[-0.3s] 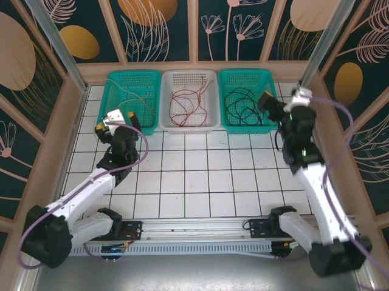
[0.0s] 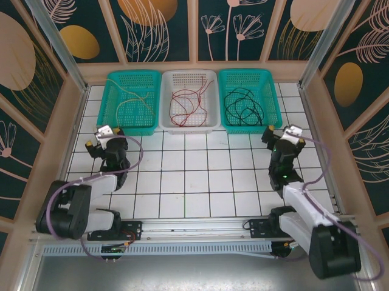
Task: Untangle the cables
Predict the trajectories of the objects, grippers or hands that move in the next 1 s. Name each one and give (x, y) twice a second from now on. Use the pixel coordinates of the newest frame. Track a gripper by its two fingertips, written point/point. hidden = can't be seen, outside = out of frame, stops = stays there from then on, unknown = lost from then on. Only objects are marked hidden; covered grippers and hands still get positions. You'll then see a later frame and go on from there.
robot's left gripper: (91, 140)/(112, 131) (95, 139)/(117, 131) (98, 137)/(120, 131)
robot's right gripper: (274, 127)/(296, 136) (271, 134)/(291, 139) (266, 129)/(286, 133)

